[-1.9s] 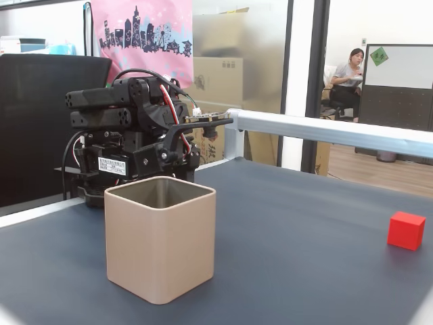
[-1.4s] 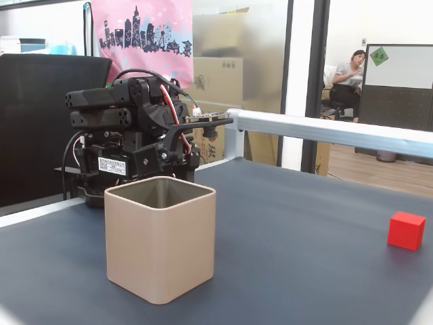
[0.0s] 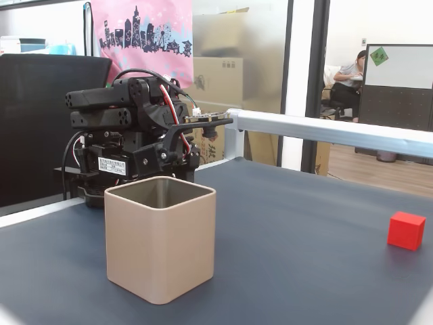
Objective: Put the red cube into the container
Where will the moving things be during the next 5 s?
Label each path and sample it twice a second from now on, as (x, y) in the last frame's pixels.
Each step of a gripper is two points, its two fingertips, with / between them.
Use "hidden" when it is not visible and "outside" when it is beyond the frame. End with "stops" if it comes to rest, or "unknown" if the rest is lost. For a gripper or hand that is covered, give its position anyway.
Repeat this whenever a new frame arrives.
red cube: (406, 231) (406, 231) (406, 231) (406, 231) (406, 231) (406, 231) (406, 231) (406, 231) (406, 231) (398, 221) (378, 195)
gripper: (178, 219)/(178, 219) (202, 218)/(202, 218) (245, 182)/(245, 181) (303, 167)/(304, 167) (351, 186)/(391, 180) (376, 219)/outside (400, 227)/outside (403, 232)/outside (409, 234)/outside (406, 234)/(426, 233) (382, 223)/(400, 222)

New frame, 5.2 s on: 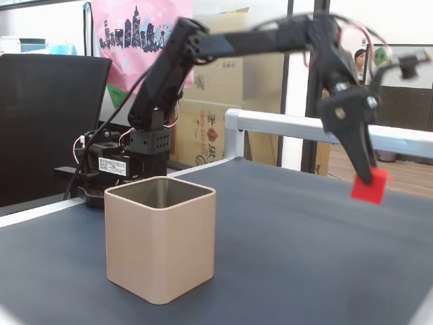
red cube: (369, 185) (261, 135) (177, 143) (163, 166) (163, 180) hidden hidden hidden hidden hidden hidden
gripper: (370, 192)/(388, 189) (260, 142)/(274, 137) (169, 152)/(176, 148) (154, 185)/(157, 184) (155, 191)/(158, 189) (155, 199)/(158, 198) (155, 198)/(162, 194) (157, 197)/(165, 188) (243, 156)/(243, 156) (240, 183)/(240, 182) (204, 217)/(204, 216)

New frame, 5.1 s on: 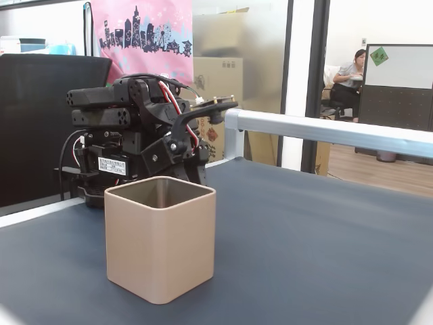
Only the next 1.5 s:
gripper: (198, 218)/(198, 218) (180, 220)/(180, 220) (174, 221)/(175, 221) (174, 221)/(175, 221)

